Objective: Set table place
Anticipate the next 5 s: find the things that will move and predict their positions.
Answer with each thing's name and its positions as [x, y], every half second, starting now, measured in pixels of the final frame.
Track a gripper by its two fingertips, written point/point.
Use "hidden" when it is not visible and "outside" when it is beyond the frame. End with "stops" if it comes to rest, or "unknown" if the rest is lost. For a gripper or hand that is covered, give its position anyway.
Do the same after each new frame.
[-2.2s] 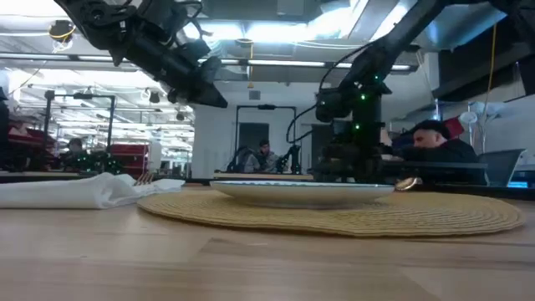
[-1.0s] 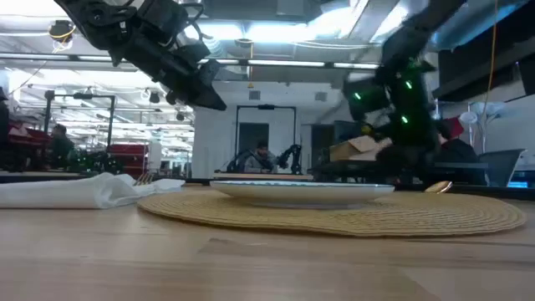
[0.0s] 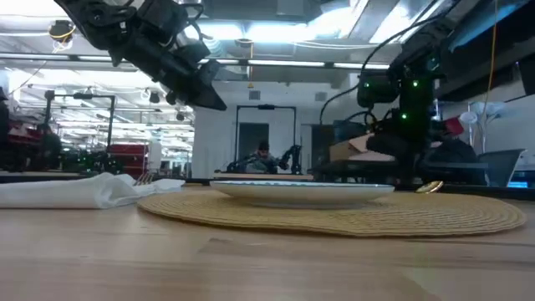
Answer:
right gripper: [400, 184]/[408, 184] [383, 186]/[391, 186] [396, 190]/[404, 190] [401, 191]/[409, 191] [396, 188]/[405, 188] [417, 192]/[426, 192] [432, 193]/[442, 193] [432, 190]/[442, 190] [427, 186]/[436, 186] stops

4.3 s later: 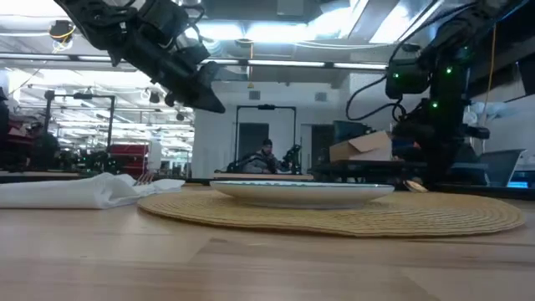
gold spoon with green handle: [425, 189] [425, 189] [426, 190] [426, 190] [426, 190] [426, 190] [426, 190] [427, 190] [423, 182] [417, 178] [411, 180]
left gripper: [224, 111]/[222, 113] [224, 111]/[222, 113] [224, 111]/[222, 113] [224, 111]/[222, 113] [224, 111]/[222, 113] [224, 111]/[222, 113] [224, 111]/[222, 113] [224, 111]/[222, 113] [223, 113]/[221, 114] [220, 116]/[218, 117] [216, 119]/[214, 120]
right gripper: [425, 186]/[435, 186] [425, 188]/[436, 188] [426, 190]/[438, 190] [426, 191]/[440, 192] [425, 191]/[439, 192] [423, 191]/[439, 192] [421, 191]/[438, 192] [425, 191]/[435, 192] [413, 186]/[420, 187] [401, 183]/[408, 184] [395, 185]/[402, 186]

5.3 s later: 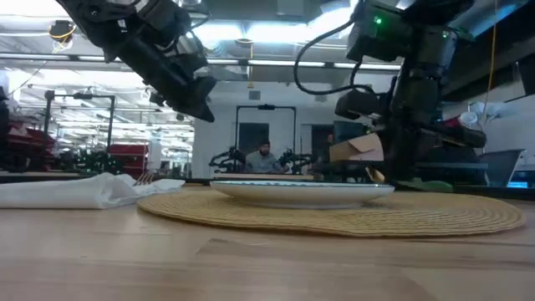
gold spoon with green handle: [408, 181] [406, 188] [405, 194] [404, 199] stops
left gripper: [214, 120]/[211, 122] [213, 122]/[210, 124] [211, 124]/[209, 126] [210, 125]/[207, 127] [210, 125]/[207, 127] [210, 125]/[207, 127] [211, 125]/[208, 127] [209, 126]/[206, 128] [189, 124]/[191, 123] [164, 129]/[169, 127] [161, 154]/[165, 152]
right gripper: [391, 186]/[399, 187] [389, 190]/[396, 192] [387, 195]/[394, 197] [384, 199]/[392, 201] [379, 197]/[391, 201] [375, 196]/[390, 201] [369, 188]/[386, 192] [353, 160]/[367, 164] [315, 126]/[324, 131] [295, 111]/[300, 115] [291, 104]/[295, 108]

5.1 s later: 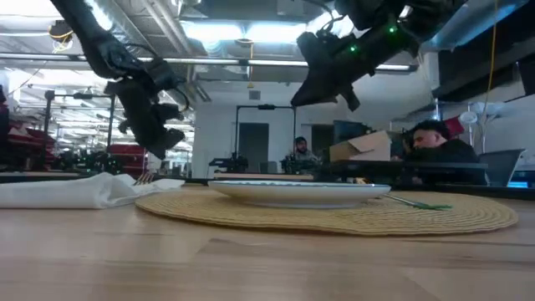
left gripper: [161, 160]/[165, 157] [186, 153]/[188, 151] [186, 158]/[189, 156] [183, 159]/[187, 157] [178, 159]/[181, 156] [172, 158]/[176, 156] [130, 113]/[133, 110] [63, 78]/[68, 75] outside outside outside

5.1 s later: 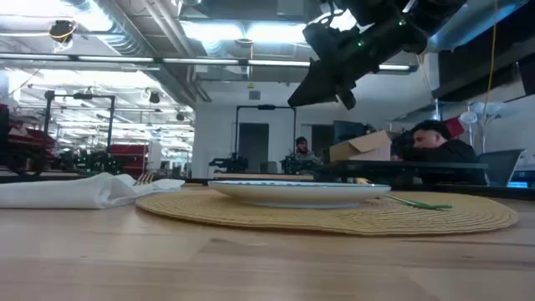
green drinking glass: hidden hidden hidden hidden hidden hidden hidden hidden [198, 101] [249, 131] [256, 138]
left gripper: outside outside outside outside outside outside outside outside [188, 78]/[194, 76] [232, 111]/[238, 108] [243, 115]/[249, 112]
right gripper: [287, 102]/[291, 106] [290, 106]/[294, 110] [293, 110]/[297, 114] [293, 110]/[297, 114] [293, 110]/[297, 114] [294, 111]/[298, 115] [294, 111]/[298, 115] [295, 110]/[299, 114] [307, 101]/[312, 105] [333, 85]/[339, 88] [340, 89]/[345, 93]

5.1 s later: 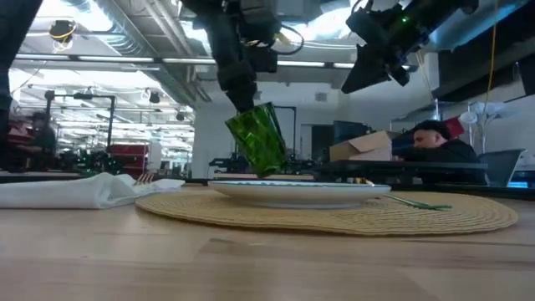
green drinking glass: [257, 140] [256, 148] [260, 154] [267, 153] [258, 147] [250, 143] [250, 153] [258, 155] [265, 156] stops
left gripper: [245, 115]/[252, 113] [244, 125]/[250, 123] [249, 132]/[255, 129] [260, 134]/[268, 131] [253, 127]/[259, 124] [246, 122]/[251, 119] [247, 134]/[252, 132] [253, 135]/[258, 133] [259, 137]/[264, 134] [262, 137]/[268, 134] [268, 127]/[273, 124]

